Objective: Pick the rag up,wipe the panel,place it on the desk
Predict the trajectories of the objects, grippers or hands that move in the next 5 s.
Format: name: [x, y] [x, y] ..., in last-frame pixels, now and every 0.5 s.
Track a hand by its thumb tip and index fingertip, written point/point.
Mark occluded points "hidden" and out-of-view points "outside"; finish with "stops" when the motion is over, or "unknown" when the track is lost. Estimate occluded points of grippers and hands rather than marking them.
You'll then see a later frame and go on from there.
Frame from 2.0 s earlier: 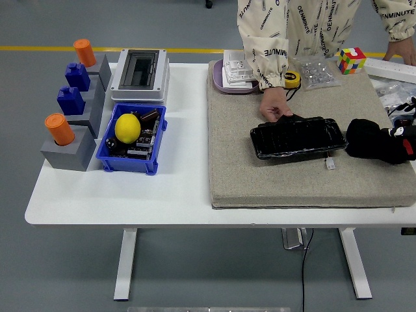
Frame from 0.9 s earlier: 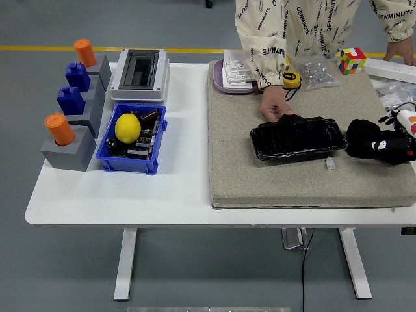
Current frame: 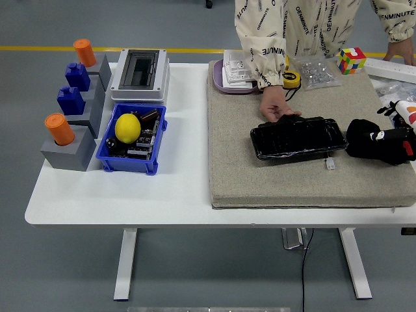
black rag: [380, 142] [380, 142] [380, 144] [380, 146] [386, 145] [390, 141] [389, 132] [371, 121] [354, 125] [326, 131] [291, 136]
robot hand: [364, 136]/[378, 112] [359, 144]/[372, 120] [362, 148]/[373, 127] [368, 148]/[378, 133] [376, 146]/[384, 132] [382, 141]/[388, 128] [381, 133]/[384, 118] [361, 122]/[365, 109] [342, 125]/[344, 113] [315, 134]/[316, 118] [280, 140]/[277, 123]
left hand of person in printed jacket: [289, 114]/[301, 114] [290, 114]/[300, 109] [290, 114]/[300, 109] [290, 114]/[300, 109] [290, 114]/[300, 109] [290, 114]/[300, 109] [290, 114]/[301, 109] [290, 114]/[302, 112] [290, 114]/[301, 112] [290, 114]/[300, 112] [283, 115]/[290, 116]
left hand of person in T-shirt: outside outside outside outside outside outside outside outside [27, 189]/[30, 199] [42, 183]/[32, 196] [21, 174]/[28, 180]
right hand of person in T-shirt, with wristwatch: outside outside outside outside outside [6, 16]/[18, 19] [47, 41]/[64, 44] [69, 53]/[84, 57] [81, 57]/[75, 67] [83, 60]/[75, 70] [70, 55]/[83, 59]

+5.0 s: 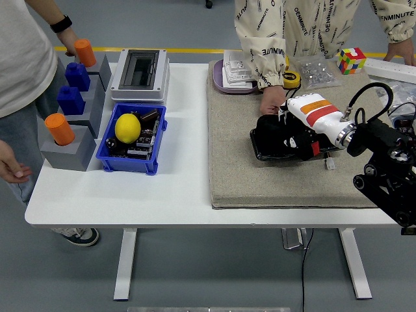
black rag: [291, 136] [267, 145] [298, 136] [339, 133] [370, 137] [353, 133] [323, 133] [295, 136] [268, 143] [277, 140] [311, 134]
robot hand: [280, 140]/[277, 123] [258, 151]/[253, 133] [289, 140]/[285, 122] [330, 136]/[330, 120] [363, 140]/[365, 124] [346, 135]/[346, 120] [317, 135]/[315, 119] [287, 141]/[283, 123] [261, 151]/[255, 132] [270, 147]/[264, 129] [307, 139]/[303, 122]
left hand of person in printed jacket: [283, 115]/[290, 116] [284, 115]/[291, 116] [286, 115]/[292, 116] [290, 114]/[302, 114] [290, 114]/[302, 114] [290, 114]/[302, 114] [289, 114]/[298, 114] [284, 115]/[291, 115] [283, 115]/[290, 116] [284, 115]/[290, 116] [288, 115]/[299, 114]
right hand of person in T-shirt, with wristwatch: [70, 55]/[83, 59] [87, 51]/[95, 52] [90, 53]/[98, 55] [90, 52]/[98, 53] [90, 52]/[99, 52] stops

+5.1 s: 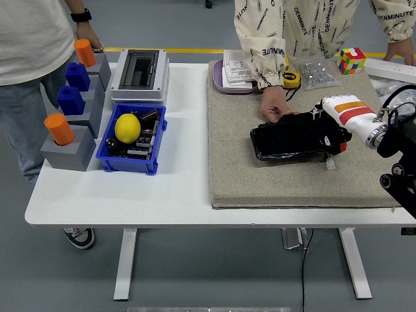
black rag: [318, 133] [348, 132] [346, 133] [314, 134] [276, 142] [258, 148] [290, 140] [352, 133] [377, 137] [386, 139] [384, 145]
robot hand: [316, 138]/[311, 121] [343, 138]/[341, 120] [341, 138]/[338, 121] [309, 138]/[304, 122] [272, 153]/[263, 137] [257, 158]/[245, 142] [288, 151]/[279, 133] [350, 138]/[343, 124] [376, 141]/[370, 128] [385, 143]/[380, 129] [383, 147]/[380, 132]
left hand of person in printed jacket: [289, 114]/[301, 113] [289, 114]/[302, 114] [289, 114]/[302, 114] [289, 114]/[300, 114] [285, 114]/[292, 116] [289, 114]/[302, 114] [283, 113]/[291, 116] [289, 114]/[302, 114] stops
right hand of person in printed jacket: [384, 60]/[409, 65] [384, 60]/[409, 65] [384, 60]/[409, 65] [384, 60]/[409, 65] [384, 60]/[409, 65] [384, 60]/[409, 65] [384, 60]/[409, 65] [384, 60]/[409, 65] [384, 60]/[409, 65] [384, 60]/[409, 65] [392, 59]/[410, 62]
right hand of person in T-shirt, with wristwatch: [92, 51]/[102, 51] [91, 52]/[101, 52] [90, 52]/[100, 52] [90, 52]/[100, 52] [90, 52]/[100, 52] [90, 52]/[100, 52] [90, 52]/[99, 52] [89, 52]/[98, 52] [90, 52]/[99, 52] [82, 53]/[91, 55] [77, 57]/[80, 63]

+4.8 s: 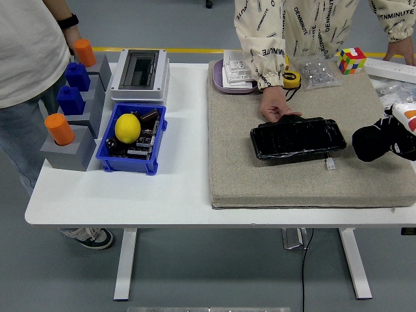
black rag: [387, 140] [380, 153] [380, 153] [380, 153] [375, 153] [360, 153] [354, 153] stops
black panel: [298, 138] [298, 138] [298, 138] [297, 138] [293, 137] [279, 137] [273, 136] stops
white desk: [237, 148] [237, 148] [237, 148] [237, 148] [233, 148] [220, 147] [215, 147] stops
robot hand: [386, 144]/[380, 130] [378, 151]/[380, 136] [381, 156]/[385, 133] [385, 155]/[390, 119] [390, 150]/[394, 115] [389, 150]/[394, 117] [385, 150]/[390, 117] [380, 149]/[386, 115] [379, 150]/[386, 116] [381, 151]/[387, 117] [384, 149]/[390, 115]
left hand of person in printed jacket: [289, 114]/[302, 114] [289, 114]/[302, 114] [289, 114]/[302, 114] [289, 114]/[301, 114] [286, 114]/[298, 114] [272, 114]/[284, 114] [267, 114]/[279, 113] stops
right hand of person in printed jacket: [384, 60]/[409, 65] [405, 56]/[412, 57] [410, 47]/[415, 48] [382, 125]/[393, 129] [384, 135]/[391, 137] [373, 135]/[380, 137] [370, 135]/[376, 139] [370, 137]/[376, 139] [365, 128]/[363, 135] [352, 91]/[354, 103] [363, 125]/[367, 130]
left hand of person in T-shirt: outside [20, 200]/[27, 207] [36, 209]/[27, 210] [36, 207]/[27, 210] [32, 206]/[23, 209] [18, 205]/[9, 208] [12, 206]/[3, 208] outside outside [6, 49]/[6, 64] outside
right hand of person in T-shirt, with wristwatch: [73, 55]/[83, 58] [81, 60]/[74, 72] [81, 64]/[73, 77] [81, 65]/[73, 77] [78, 65]/[70, 77] [68, 63]/[59, 76] [63, 61]/[53, 73] [71, 53]/[76, 56] [54, 59]/[63, 59] outside outside

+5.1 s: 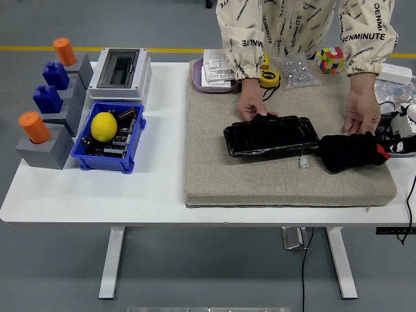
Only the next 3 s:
right hand of person in printed jacket: [365, 132]/[369, 136] [370, 135]/[379, 136] [372, 135]/[381, 136] [370, 136]/[379, 136] [367, 134]/[378, 135] [365, 133]/[377, 134] [364, 129]/[370, 132]

